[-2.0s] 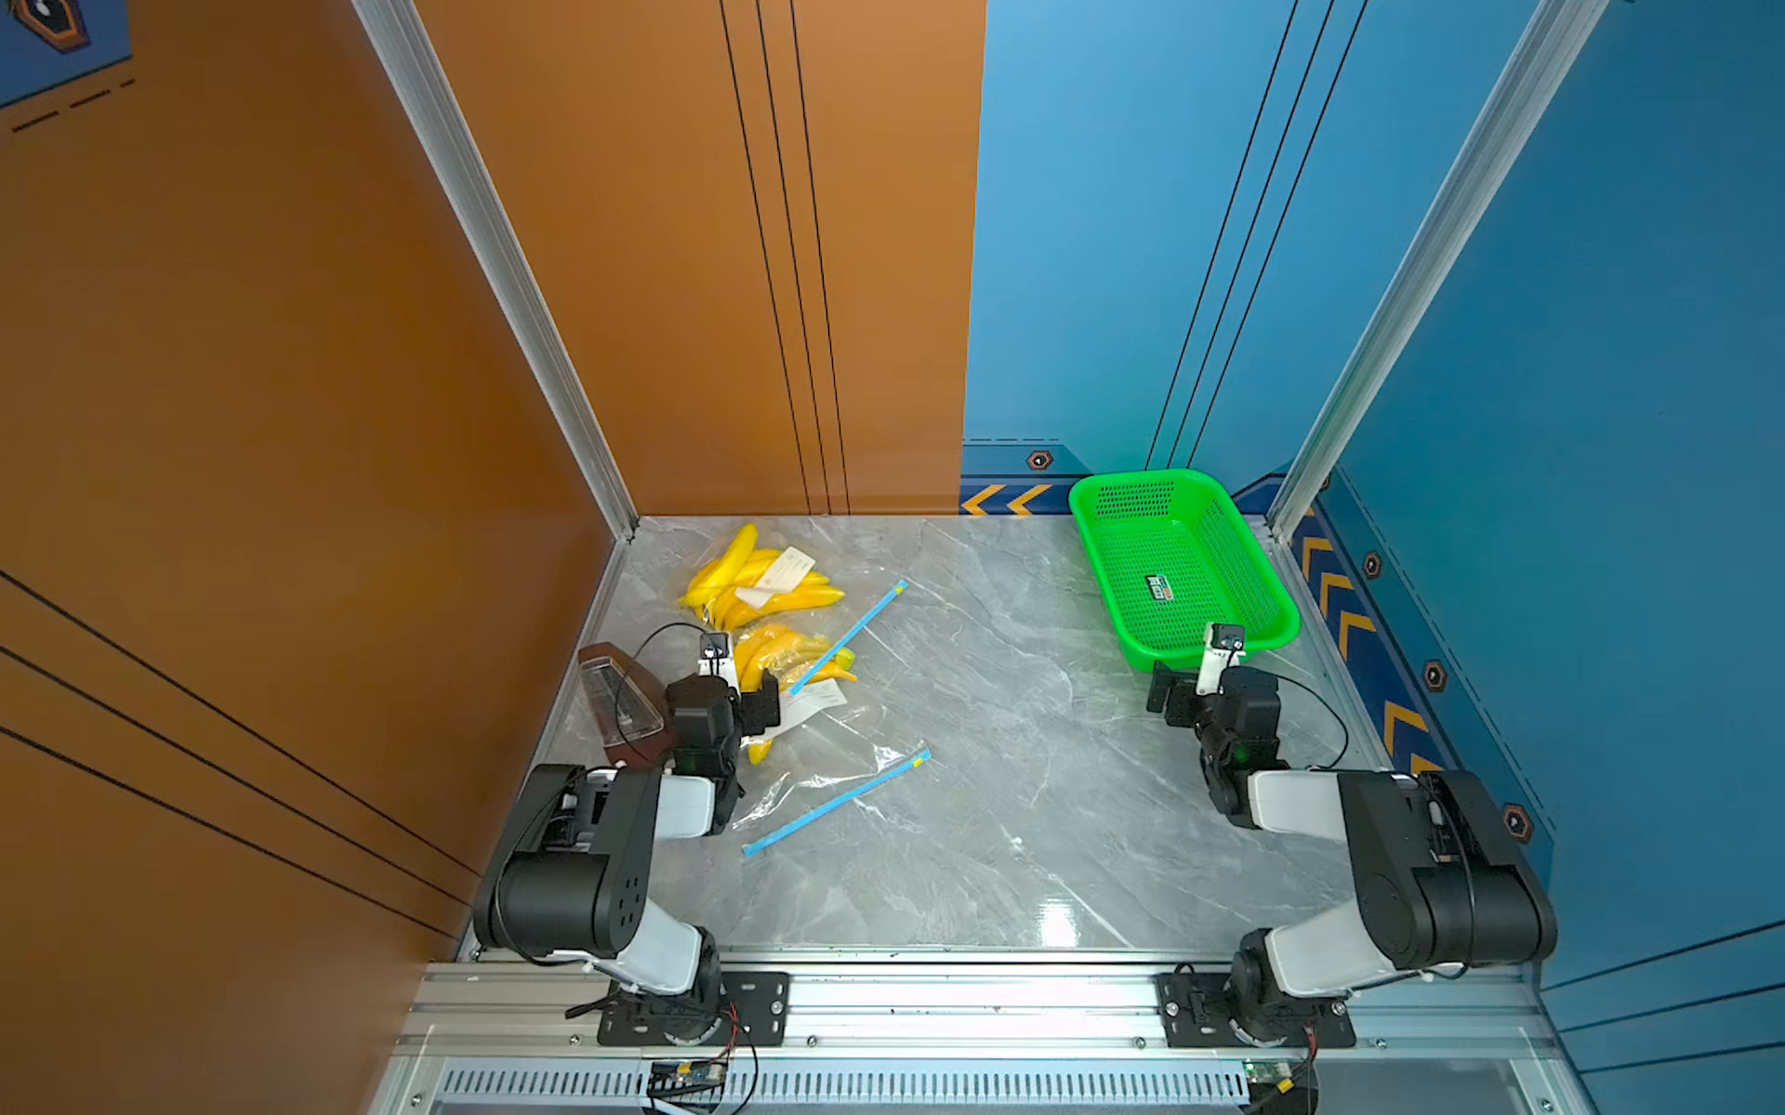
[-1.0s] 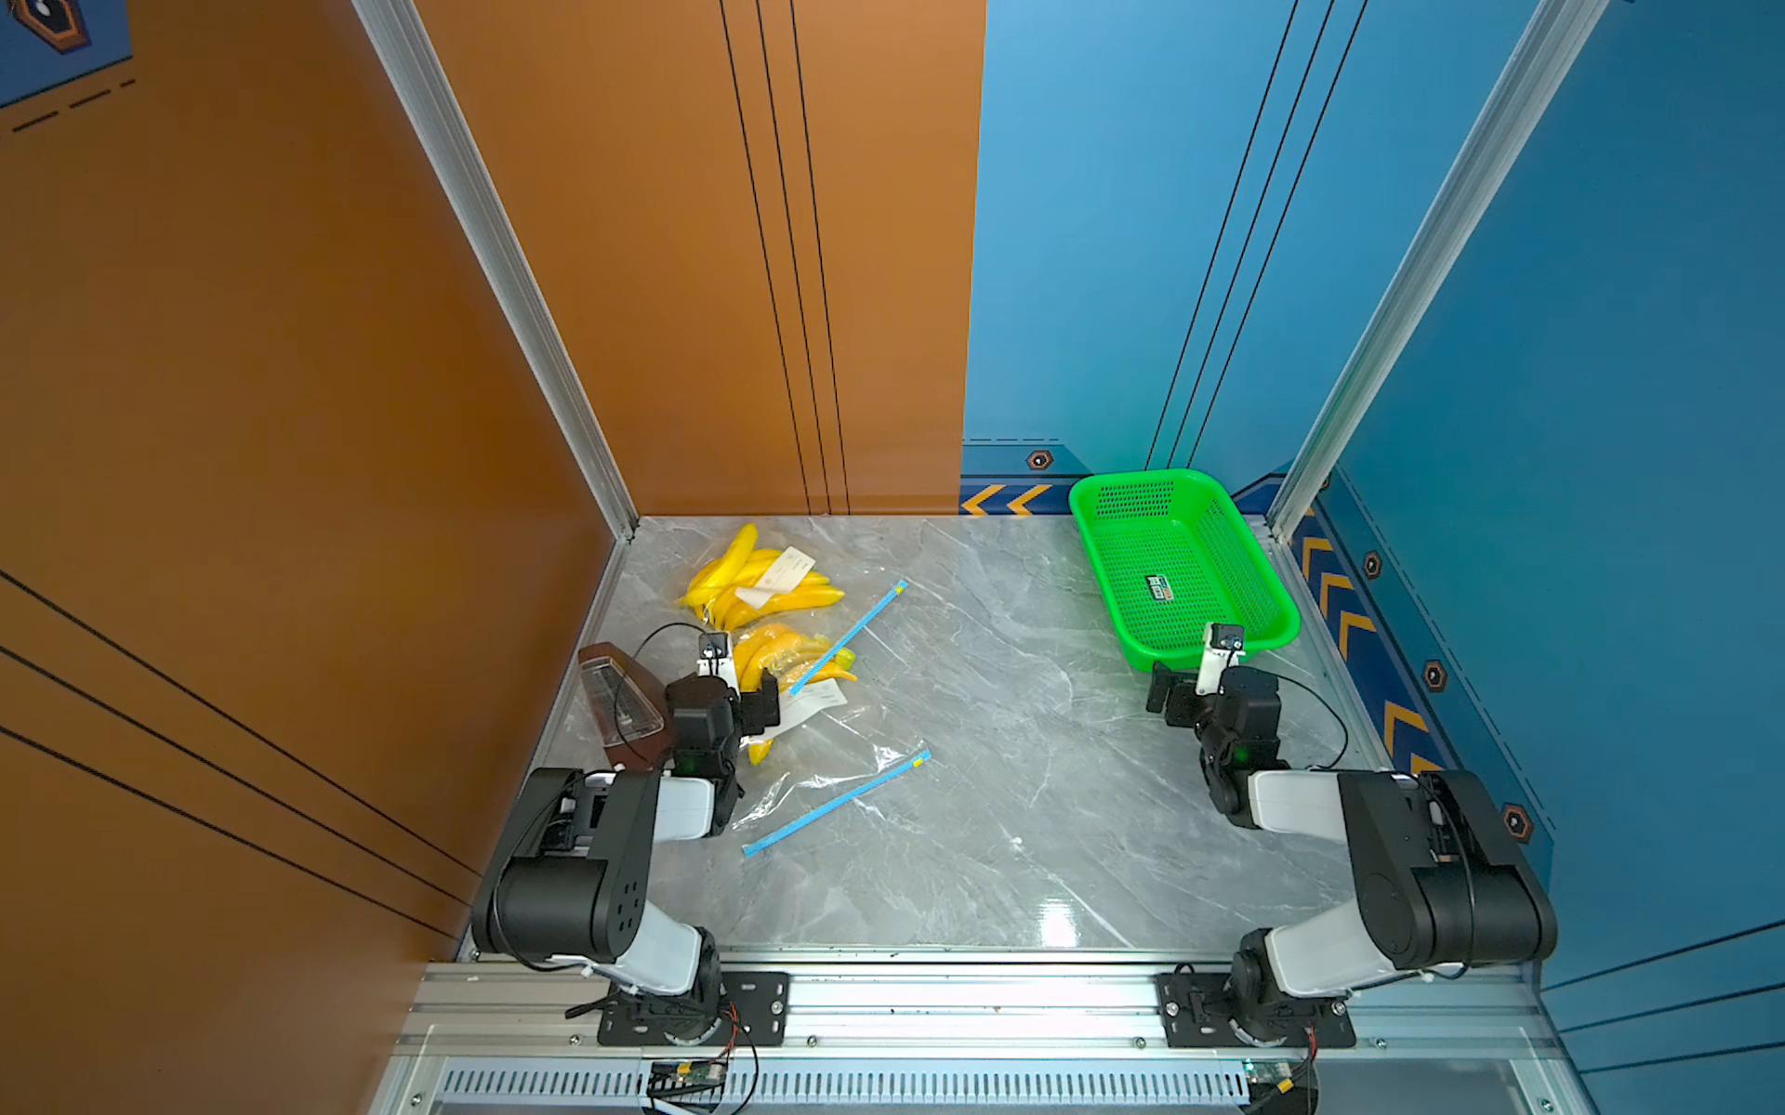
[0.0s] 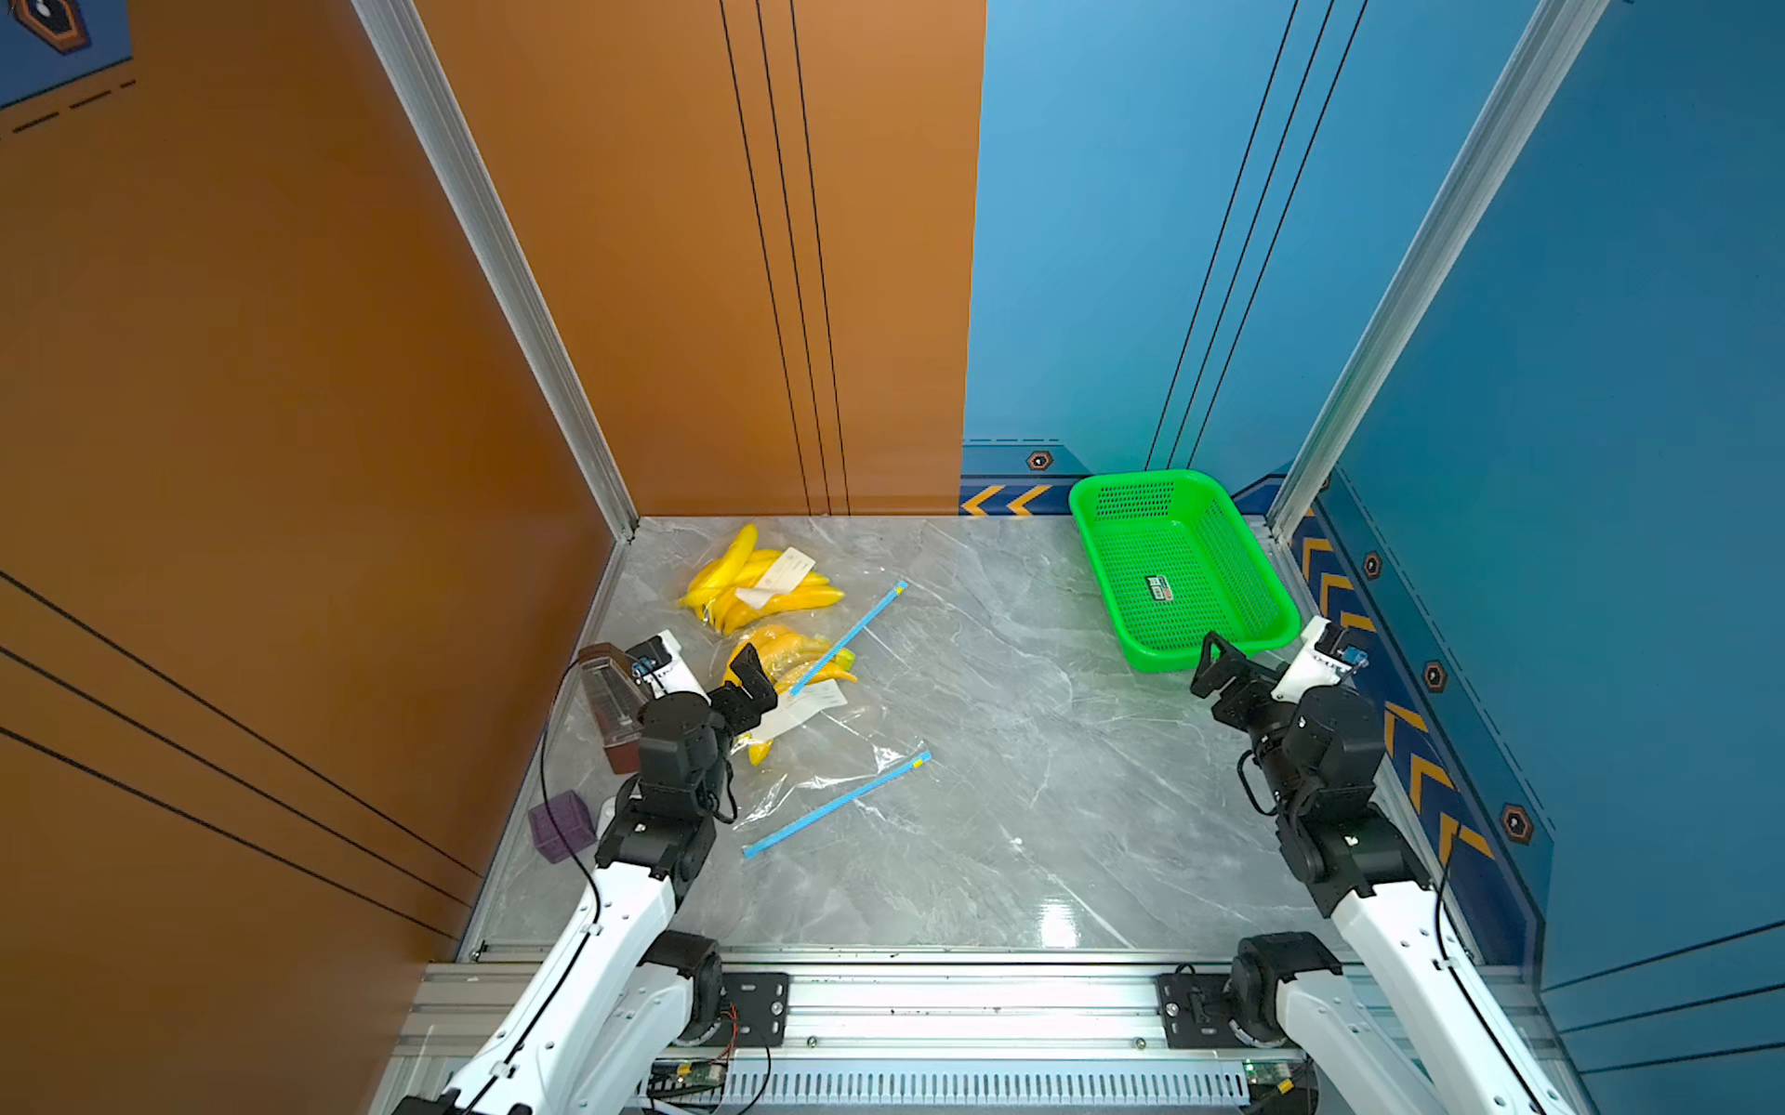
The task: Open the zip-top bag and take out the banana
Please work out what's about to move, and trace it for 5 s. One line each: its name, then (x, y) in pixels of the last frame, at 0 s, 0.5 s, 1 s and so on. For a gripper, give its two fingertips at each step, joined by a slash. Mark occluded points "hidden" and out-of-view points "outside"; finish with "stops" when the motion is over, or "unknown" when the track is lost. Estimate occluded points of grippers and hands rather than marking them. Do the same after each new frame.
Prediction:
clear zip-top bag with bananas: (786, 599) (786, 599) (786, 599) (786, 599) (781, 593) (789, 545) (955, 571) (1030, 602) (1002, 638) (977, 672) (982, 674)
robot's left gripper: (688, 678)/(751, 649) (746, 644)/(805, 618) (857, 585)/(915, 612) (857, 596)/(884, 626) (855, 602)/(857, 604) (824, 489)/(825, 489) (954, 477)/(954, 477) (1010, 632)/(1011, 633) (980, 706)/(980, 707) stops
robot's right gripper: (1208, 636)/(1277, 665) (1140, 644)/(1204, 669) (1092, 641)/(1157, 658) (1097, 633)/(1162, 651) (1105, 634)/(1170, 652) (1108, 636)/(1173, 654) (1114, 641)/(1180, 659) (1130, 663)/(1199, 674) (1067, 721)/(1113, 710) (1045, 732)/(1072, 718) (1022, 722)/(1033, 714)

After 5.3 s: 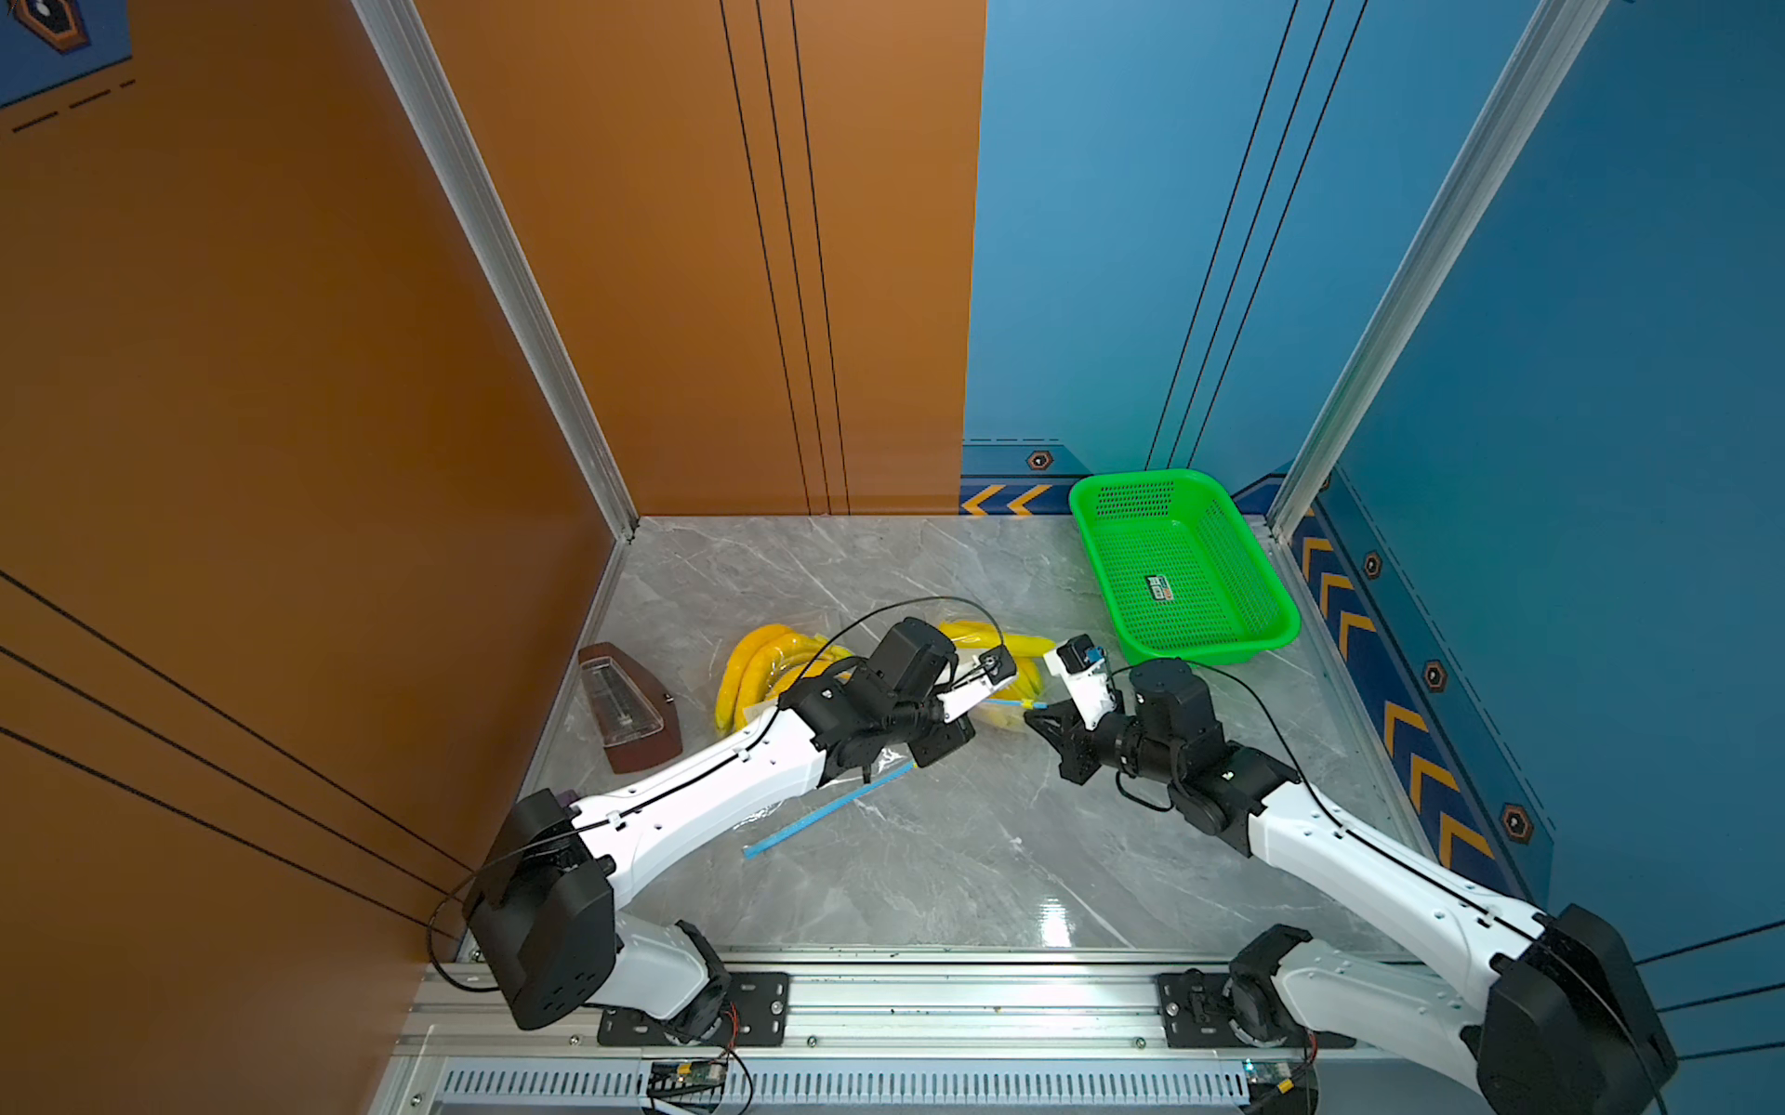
clear zip-top bag with bananas: (985, 675) (985, 675) (985, 675) (981, 673) (979, 672) (979, 672) (985, 672) (998, 673) (1011, 673) stops
robot's left gripper: (964, 707)/(964, 708) (982, 682)/(1001, 722) (1017, 695)/(1025, 718) (1010, 699)/(1016, 718) (1016, 704)/(1020, 720) (1019, 713)/(1021, 720) (1014, 711)/(1016, 717) (992, 708)/(993, 714) (967, 715)/(969, 720) (953, 722)/(955, 727) (946, 728)/(949, 733)
robot's right gripper: (1026, 717)/(1027, 716) (1021, 721)/(1021, 721) (1022, 722)/(1023, 721) (1021, 723)/(1021, 723) (1019, 725)/(1020, 724) (1018, 726)/(1019, 725) (1021, 724)/(1021, 723) (1043, 711)/(1044, 711) (1092, 684)/(1093, 684) (1115, 675)/(1116, 675) (1120, 675)/(1121, 675)

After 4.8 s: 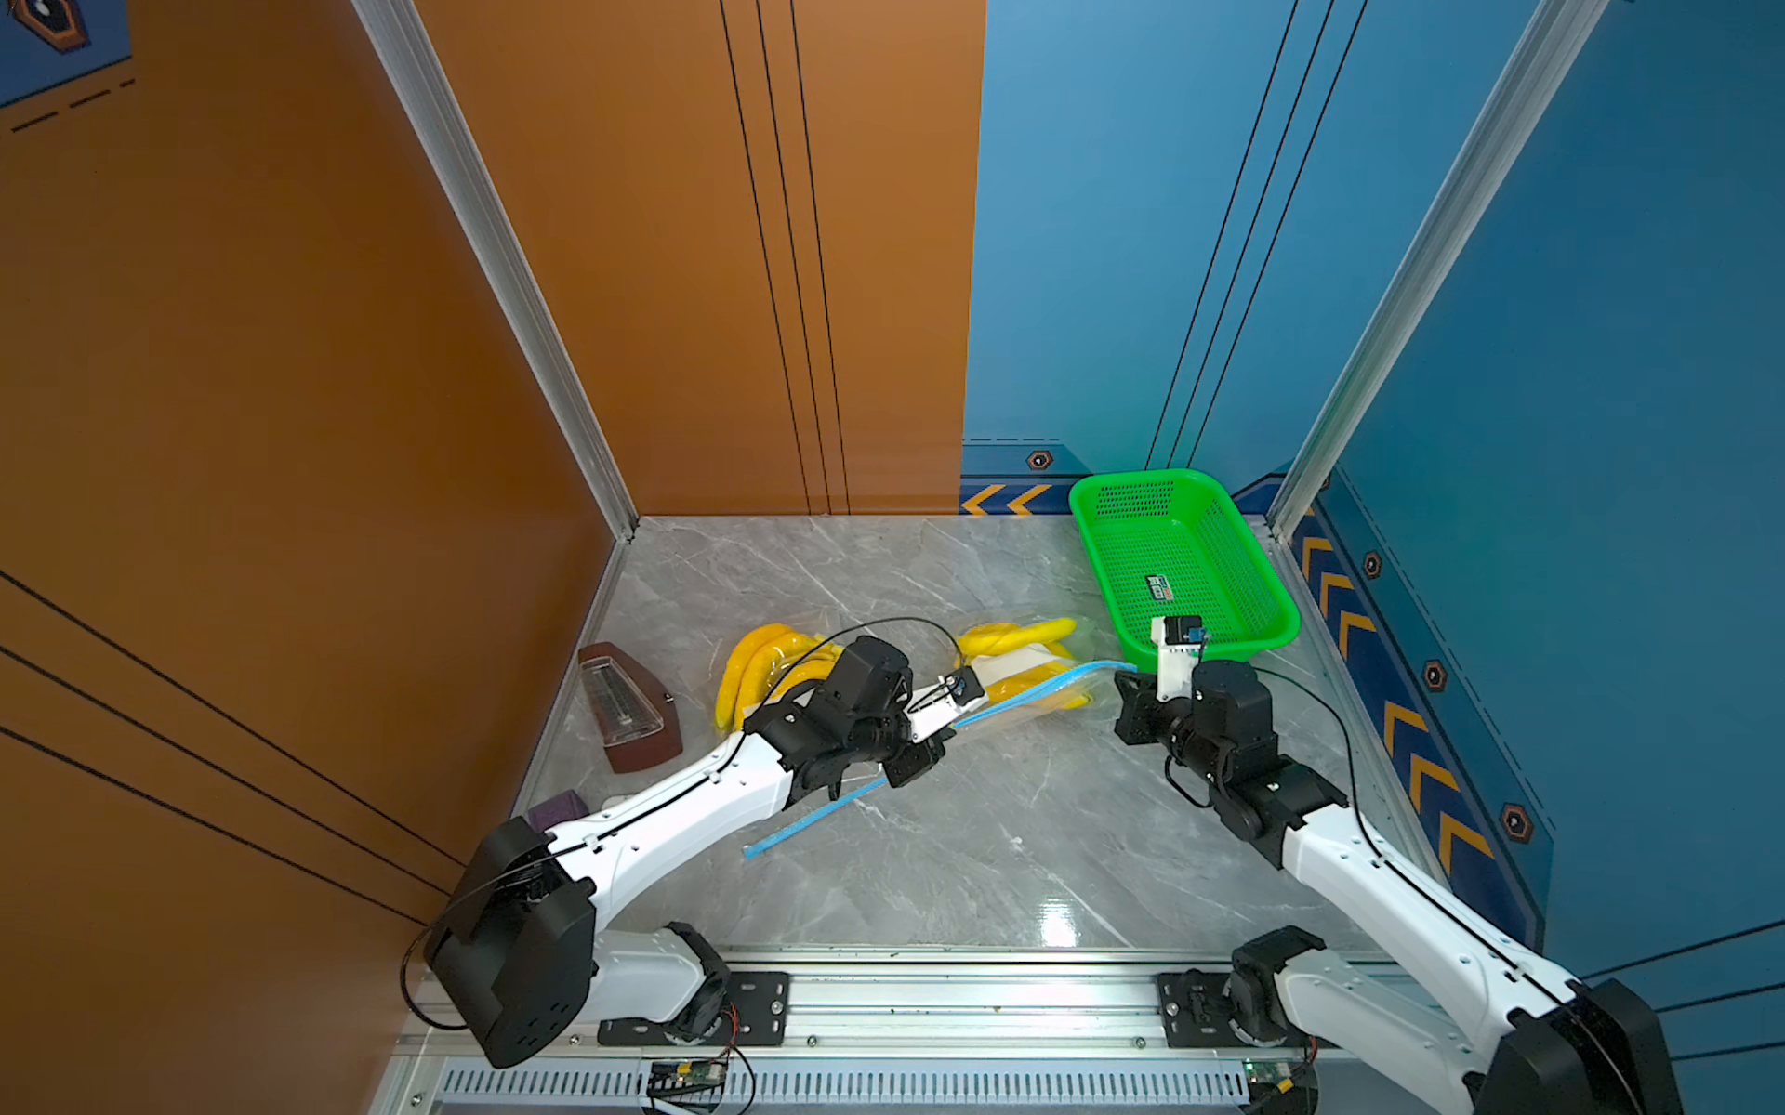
clear zip-top bag with bananas: (1021, 672) (1024, 672) (1025, 680) (1036, 687) (1038, 689) (1038, 689) (1037, 684) (1004, 641) (974, 621) (989, 644) (986, 652)
robot's left gripper: (948, 729)/(951, 734) (937, 714)/(954, 749) (987, 682)/(1014, 725) (1005, 702)/(1024, 734) (1008, 708)/(1022, 733) (1015, 726)/(1023, 741) (1016, 699)/(1016, 700) (943, 596)/(943, 596) (973, 601)/(974, 601) (1020, 688)/(1020, 688) (1050, 707)/(1050, 707)
robot's right gripper: (1119, 675)/(1120, 675) (1122, 676)/(1123, 676) (1117, 702)/(1118, 702) (1125, 719)/(1126, 718) (1127, 719)/(1129, 719) (1128, 719)/(1129, 719) (1117, 724)/(1156, 726) (1082, 692)/(1118, 695) (1036, 694)/(1073, 695) (1083, 703)/(1101, 712) (1062, 693)/(1072, 702)

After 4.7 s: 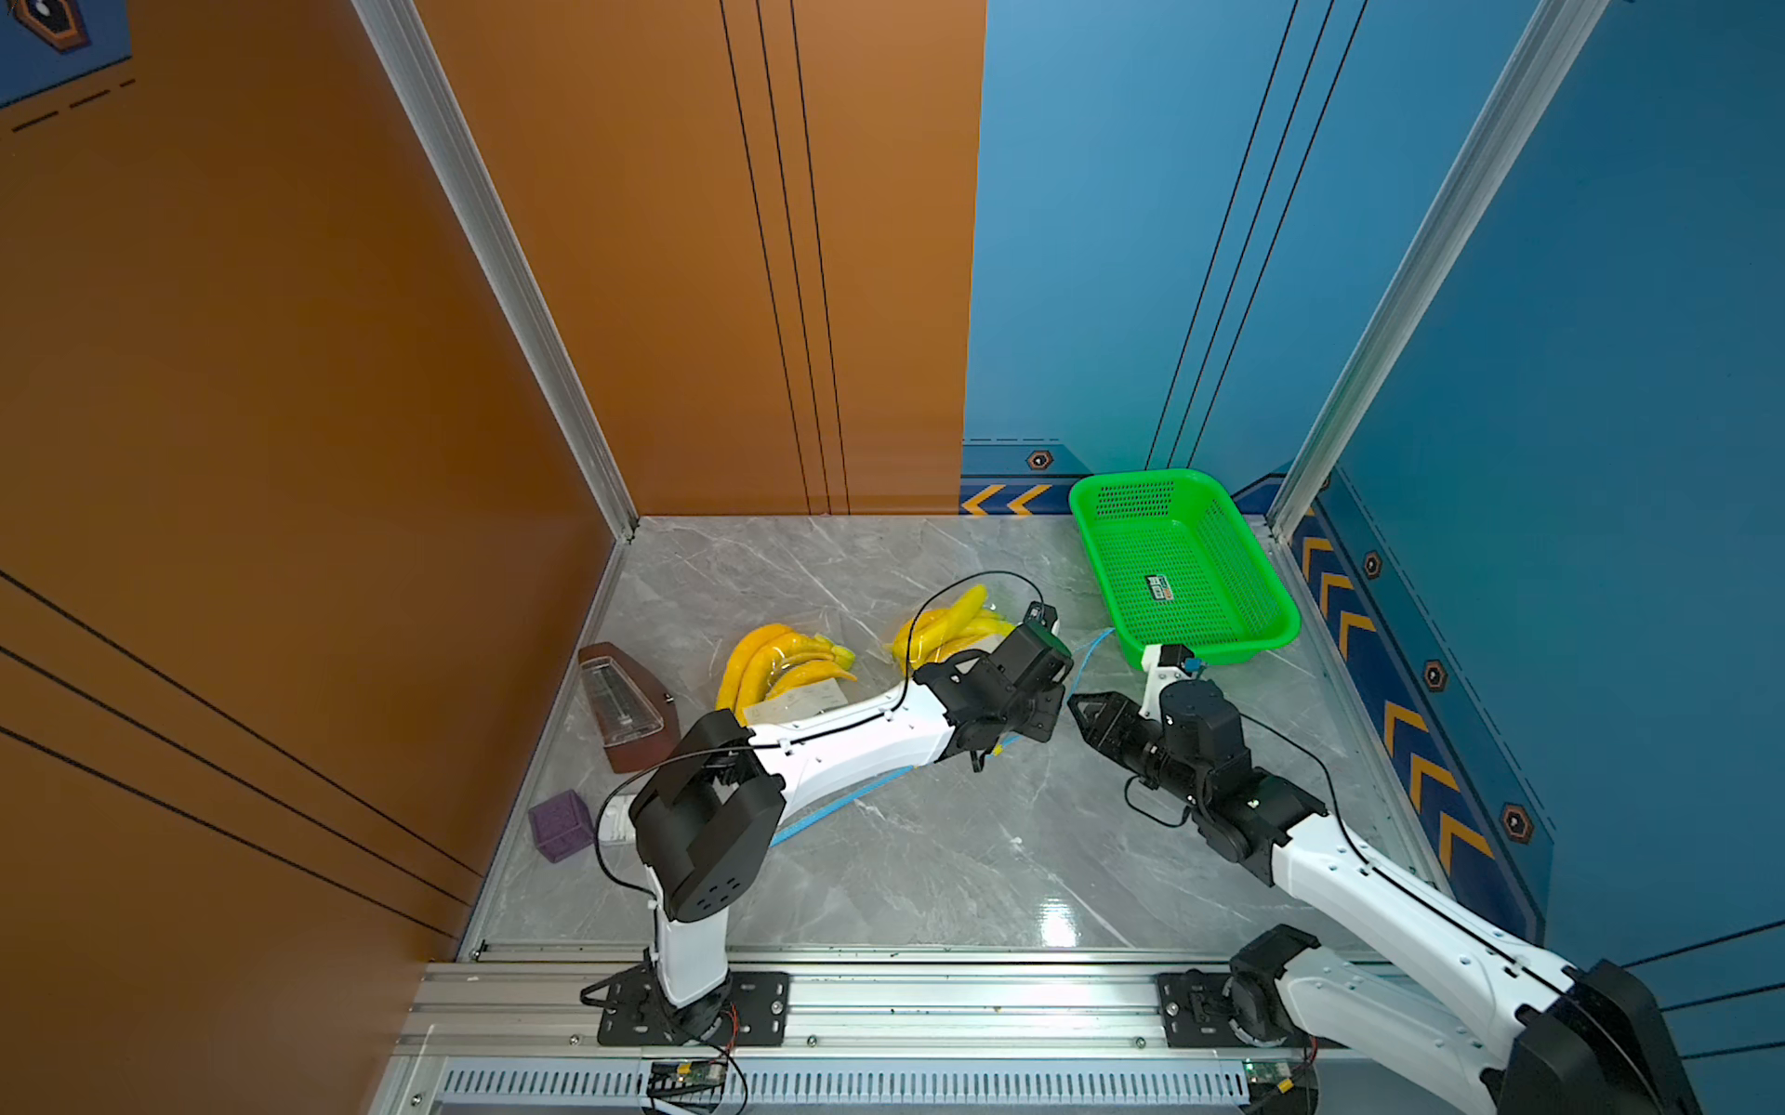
robot's right gripper: (1071, 700)/(1085, 709) (1059, 689)/(1068, 697) (1044, 707)/(1052, 714) (1024, 689)/(1033, 699) (988, 711)/(998, 718) (995, 707)/(1012, 714) (994, 717)/(1008, 721) (984, 728)/(999, 731) (1002, 712)/(1015, 716) (1009, 699)/(1023, 706) (1046, 666)/(1057, 677)

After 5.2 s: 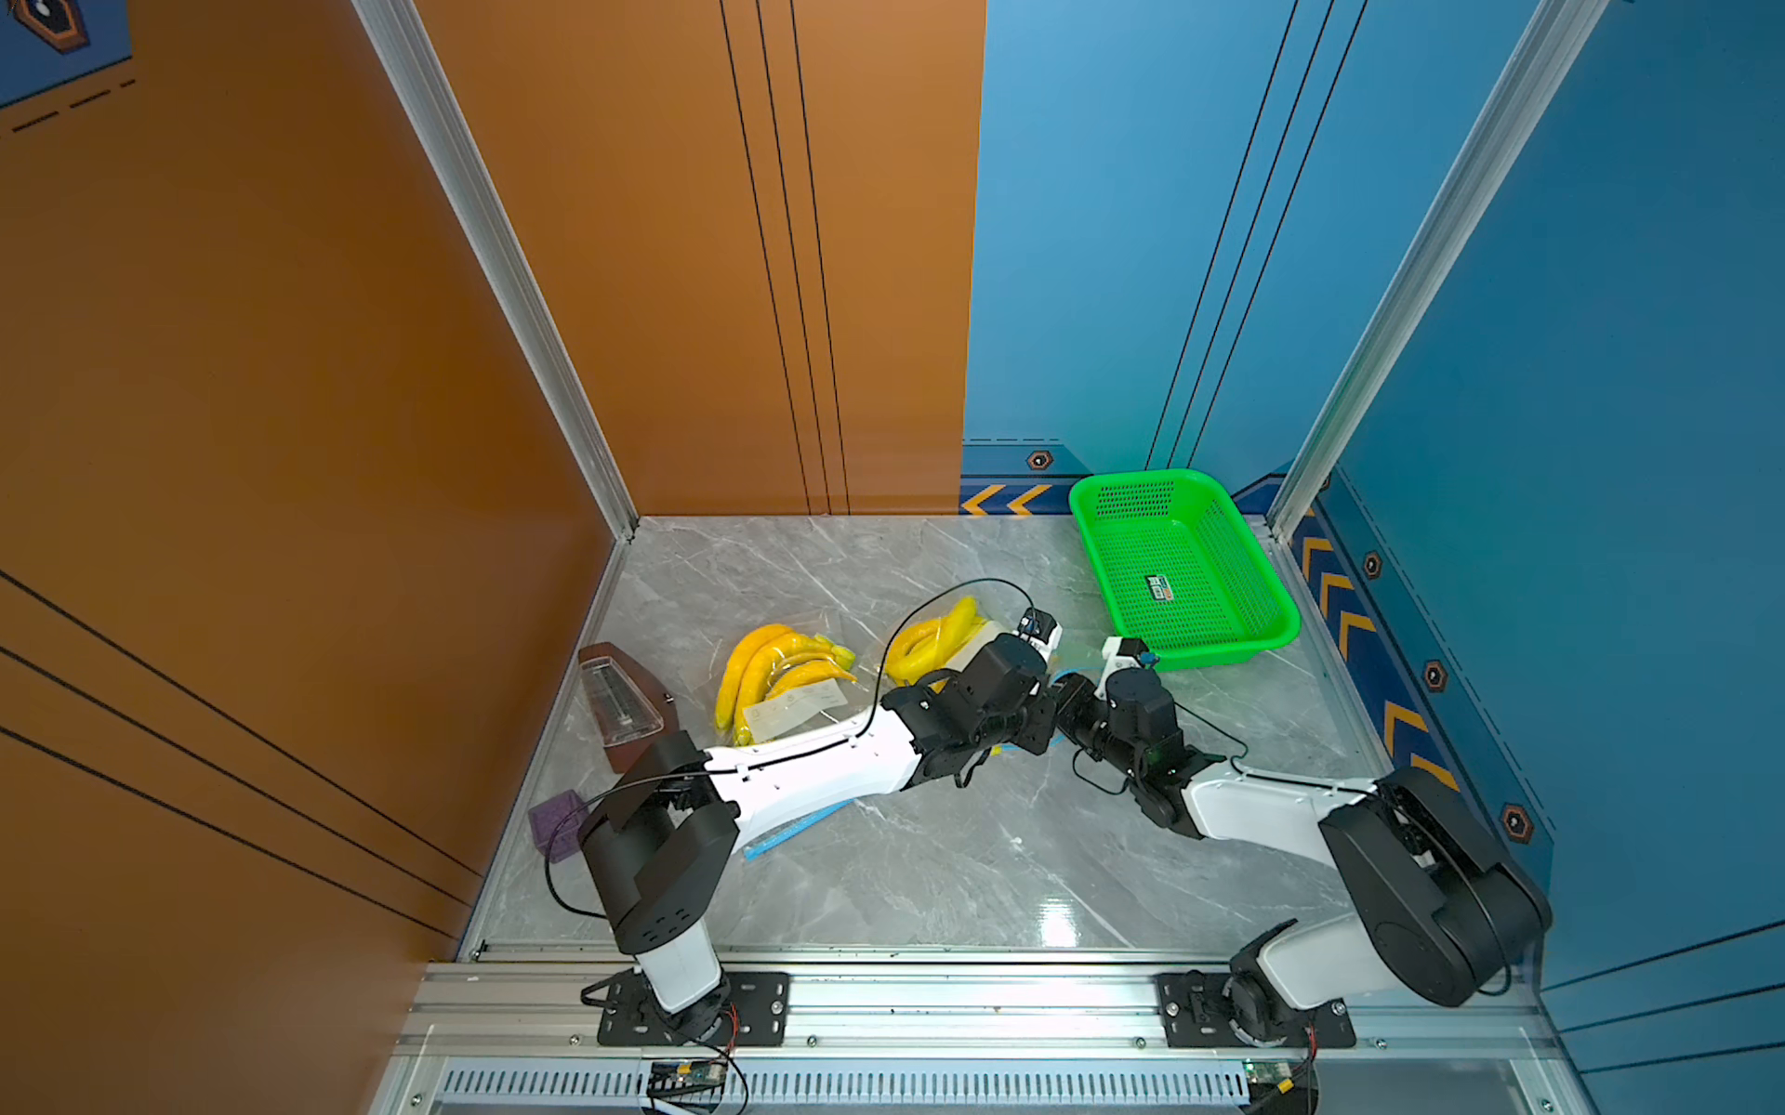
robot's left gripper: (1045, 695)/(1051, 698) (917, 614)/(964, 619) (876, 616)/(925, 618) (920, 656)/(958, 663) (921, 665)/(939, 668) (934, 672)/(934, 672) (918, 612)/(932, 615) (878, 653)/(911, 658) (905, 642)/(906, 642) (920, 602)/(920, 602) (891, 603)/(891, 603)
robot's right gripper: (1035, 679)/(1045, 689) (1019, 669)/(1030, 680) (997, 679)/(1010, 692) (1001, 650)/(1018, 668) (1010, 663)/(1030, 680) stops

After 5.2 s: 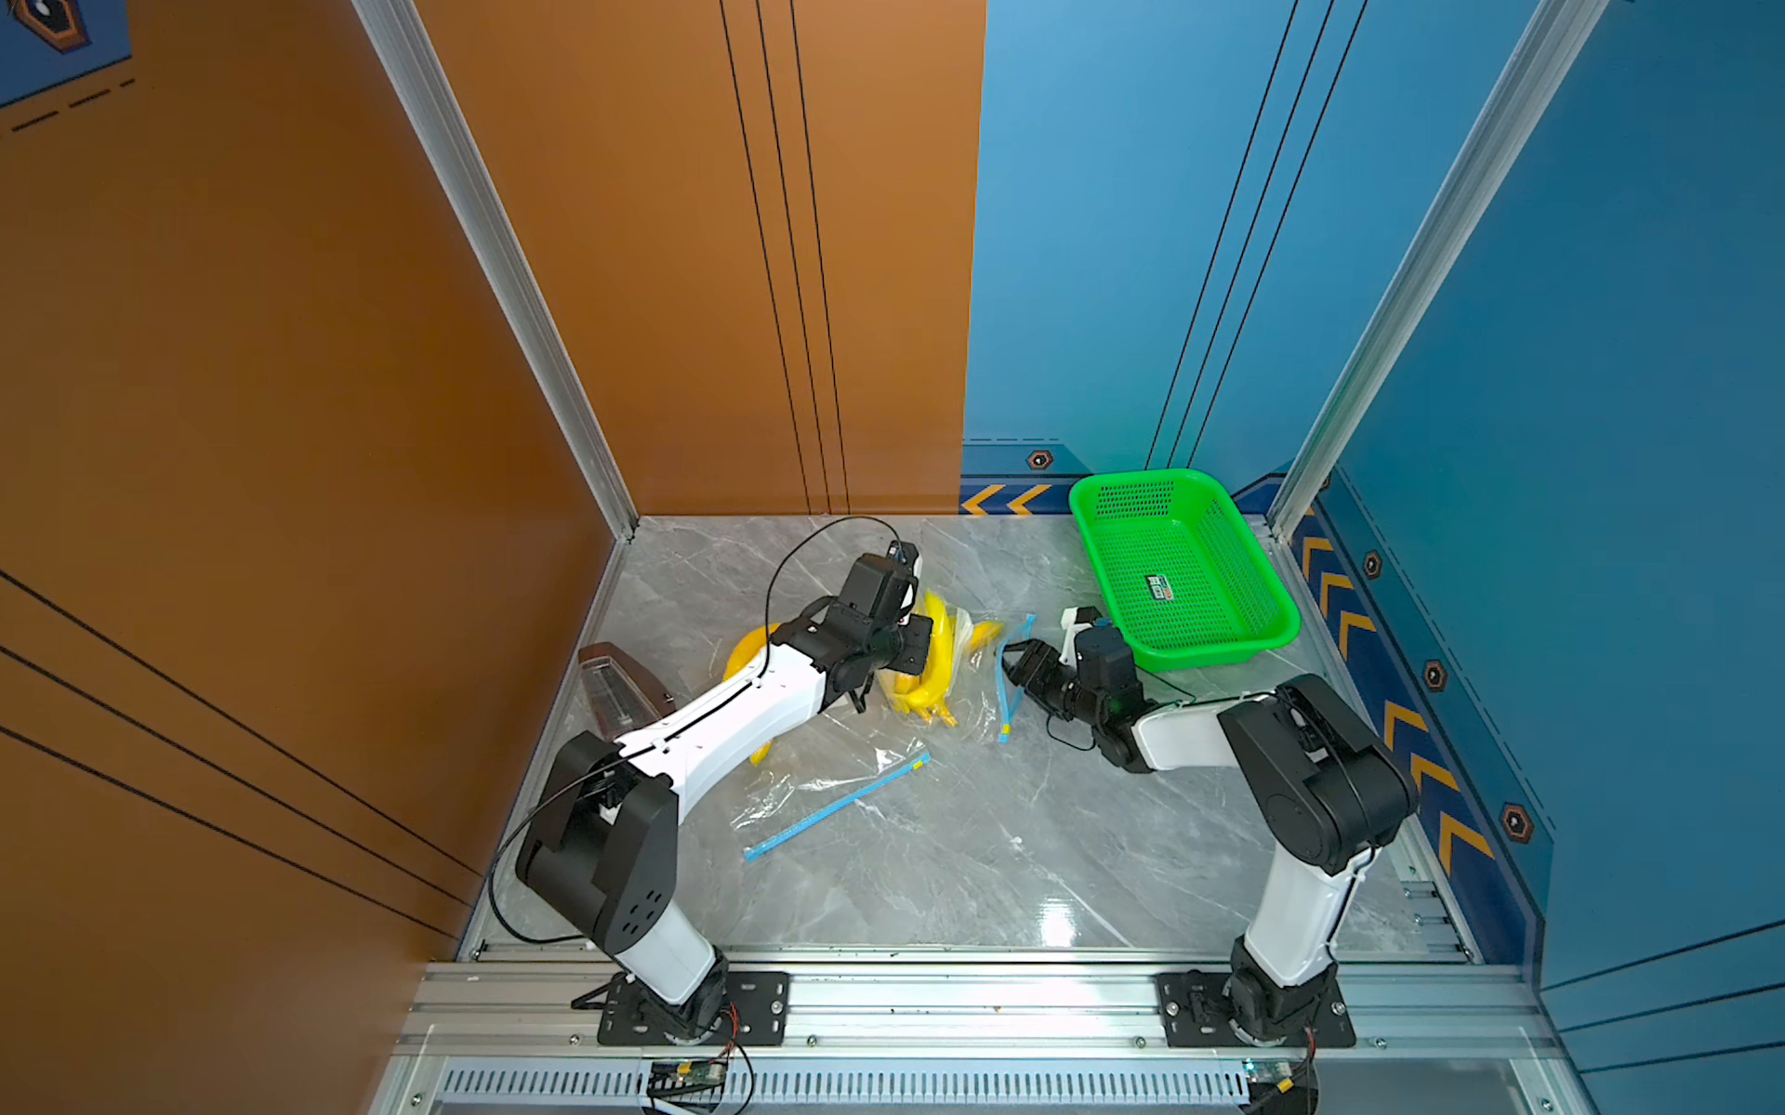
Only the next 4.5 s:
robot's left gripper: (912, 631)/(912, 631) (875, 648)/(876, 648) (884, 669)/(884, 669) (901, 671)/(901, 671) (915, 667)/(915, 667) (915, 668)/(915, 669) (876, 672)/(876, 672) (879, 674)/(879, 674) (853, 672)/(853, 672) (836, 675)/(837, 675)
robot's right gripper: (997, 651)/(1018, 670) (983, 645)/(997, 657) (946, 641)/(964, 653) (944, 643)/(958, 651) (934, 637)/(953, 646) (938, 640)/(955, 645) (983, 661)/(1000, 668) (968, 650)/(998, 660) (990, 657)/(1011, 664) (991, 665)/(1008, 673)

